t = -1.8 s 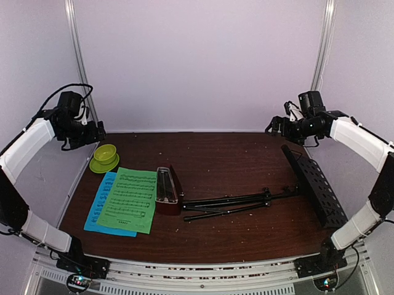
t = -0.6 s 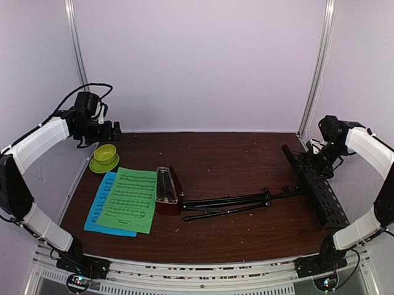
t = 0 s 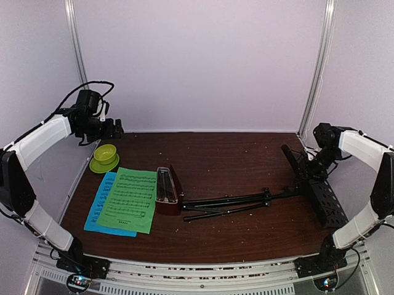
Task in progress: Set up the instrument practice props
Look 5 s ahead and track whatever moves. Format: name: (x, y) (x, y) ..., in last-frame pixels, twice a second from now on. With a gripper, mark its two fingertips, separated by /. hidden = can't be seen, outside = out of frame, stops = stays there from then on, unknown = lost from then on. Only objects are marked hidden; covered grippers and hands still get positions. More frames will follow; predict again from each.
black music stand: (277, 194) (276, 193) (276, 189) (291, 167) (300, 137) (298, 112) (293, 101) (287, 97) (285, 94) (283, 92) (282, 89)
robot's left gripper: (102, 136)/(123, 134) (104, 136)/(125, 133) (105, 137)/(126, 134) (105, 136)/(126, 133) (107, 124)/(128, 121) (147, 110)/(169, 114) (204, 132)/(220, 142) (231, 138)/(245, 151) (238, 130)/(251, 142) (244, 134)/(250, 141) (248, 137)/(250, 141)
robot's right gripper: (295, 181)/(305, 184) (297, 184)/(301, 185) (299, 182)/(299, 182) (308, 156)/(308, 156) (308, 130)/(308, 129) (311, 109)/(311, 109) (305, 99)/(305, 99) (301, 95)/(302, 95) (300, 91)/(300, 91) (299, 88)/(299, 88) (302, 86)/(302, 86)

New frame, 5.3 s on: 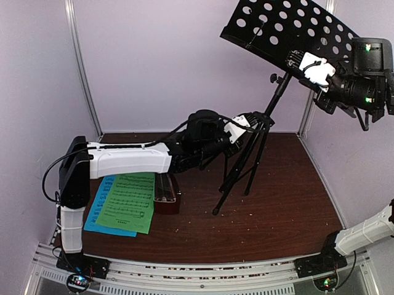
black music stand: (282, 88) (270, 85) (259, 95) (256, 97) stops
robot's left gripper: (244, 130)/(247, 133) (240, 124)/(243, 127) (233, 136)/(244, 151) (222, 148)/(234, 165) (221, 144)/(234, 162) (221, 146)/(234, 164) (217, 144)/(230, 161) (225, 153)/(239, 169) (232, 168)/(246, 179) (235, 171)/(243, 177) (232, 168)/(247, 178)
robot's right gripper: (302, 78)/(302, 78) (286, 70)/(286, 70) (269, 91)/(269, 91) (269, 92)/(274, 82) (282, 93)/(300, 67) (287, 112)/(312, 78) (287, 157)/(304, 133) (276, 158)/(290, 149) (269, 155)/(281, 148) (270, 156)/(283, 149) (270, 158)/(283, 151)

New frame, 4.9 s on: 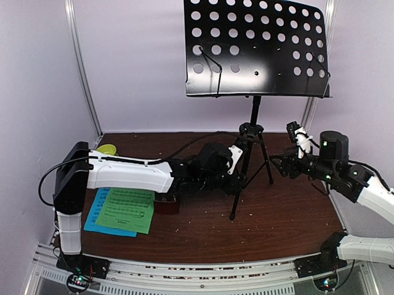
black music stand: (256, 99) (256, 99) (251, 98) (245, 98) (241, 97) (242, 99) (242, 101) (236, 96) (234, 94) (238, 97) (237, 98)
robot's left gripper: (231, 170)/(246, 179) (239, 167)/(247, 172) (233, 171)/(236, 173) (224, 171)/(227, 173) (223, 171)/(225, 173) (221, 171)/(223, 173) (212, 186)/(214, 189) (213, 178)/(215, 180) (206, 171)/(208, 173) (204, 184)/(205, 186) (207, 184)/(210, 186)
robot's right gripper: (270, 157)/(283, 150) (271, 158)/(284, 152) (264, 163)/(275, 155) (250, 167)/(259, 158) (246, 163)/(251, 159) (250, 166)/(252, 163) (255, 181)/(257, 178) (252, 173)/(254, 171) (248, 166)/(250, 164) (257, 179)/(259, 177) (255, 174)/(257, 172)

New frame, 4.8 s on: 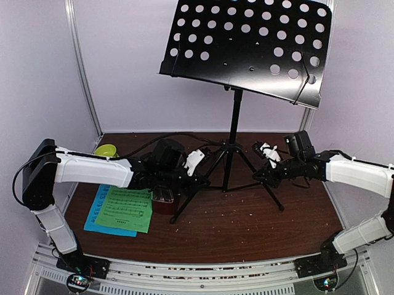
black music stand: (239, 98) (232, 98) (219, 97) (217, 97) (217, 97) (221, 97) stops
robot's left gripper: (205, 182)/(207, 184) (206, 184)/(208, 185) (196, 183)/(198, 185) (197, 182)/(200, 184) (199, 182)/(202, 184) (206, 182)/(211, 185) (215, 205)/(221, 213) (204, 196)/(216, 208) (215, 181)/(229, 192) (205, 186)/(216, 194) (188, 184)/(201, 194)
robot's right gripper: (255, 175)/(257, 173) (252, 172)/(254, 170) (239, 167)/(241, 165) (239, 166)/(241, 163) (240, 163)/(242, 160) (243, 158)/(246, 154) (244, 149)/(251, 143) (243, 148)/(252, 140) (238, 151)/(245, 143) (238, 150)/(242, 146) (238, 150)/(241, 147)

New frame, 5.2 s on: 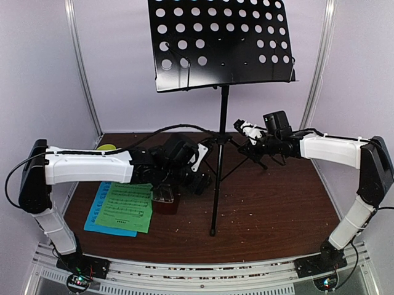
black music stand: (223, 98) (223, 100) (219, 101) (213, 101) stops
robot's left gripper: (196, 174)/(211, 183) (209, 173)/(224, 181) (200, 181)/(211, 188) (194, 175)/(209, 187) (139, 143)/(156, 147) (112, 169)/(126, 163) (113, 164)/(126, 159) (114, 168)/(126, 164) (114, 168)/(127, 165) stops
robot's right gripper: (238, 150)/(241, 147) (240, 153)/(242, 150) (238, 158)/(240, 155) (235, 165)/(244, 157) (239, 153)/(257, 140) (247, 150)/(265, 141) (247, 155)/(264, 146) (246, 153)/(264, 145) stops

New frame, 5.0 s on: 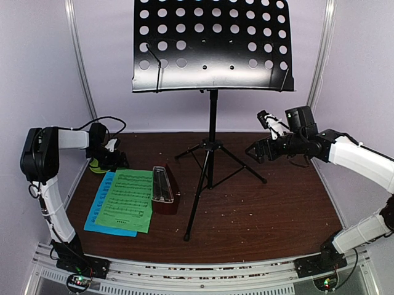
green sheet music: (127, 200) (127, 200) (128, 200) (129, 201) (129, 201) (128, 196) (125, 187) (124, 173) (138, 167) (179, 176) (208, 184)
robot's left gripper: (116, 168)/(129, 167) (116, 170)/(129, 168) (117, 169)/(131, 167) (124, 172)/(133, 171) (127, 171)/(131, 170) (122, 161)/(122, 160) (114, 152)/(114, 152) (102, 139)/(103, 139) (131, 129)/(131, 129) (195, 142)/(195, 142) (208, 146)/(208, 146)
robot's right gripper: (246, 152)/(264, 144) (246, 153)/(264, 144) (247, 154)/(264, 146) (247, 156)/(265, 148) (247, 156)/(264, 147) (247, 149)/(264, 141) (249, 146)/(264, 138) (240, 157)/(253, 143) (233, 141)/(244, 118) (237, 163)/(245, 126) (238, 170)/(243, 135)

